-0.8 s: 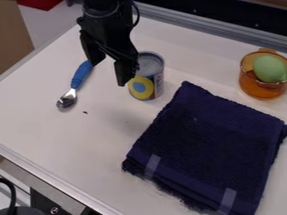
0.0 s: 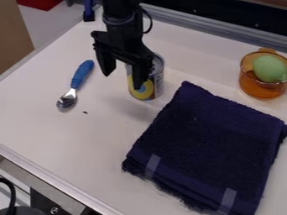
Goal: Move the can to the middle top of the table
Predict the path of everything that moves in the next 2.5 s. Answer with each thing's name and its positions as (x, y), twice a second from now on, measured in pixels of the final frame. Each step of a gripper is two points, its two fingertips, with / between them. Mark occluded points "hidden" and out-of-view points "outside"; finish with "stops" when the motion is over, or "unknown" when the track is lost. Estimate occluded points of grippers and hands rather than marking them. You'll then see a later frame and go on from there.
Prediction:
tin can with yellow and blue label: (146, 76) (146, 76) (148, 71) (151, 64) (160, 55) (170, 48)
black robot gripper: (107, 76)/(137, 89) (110, 78)/(141, 90) (118, 73)/(149, 83) (124, 68)/(155, 77) (135, 61)/(165, 70) (146, 54)/(175, 64)

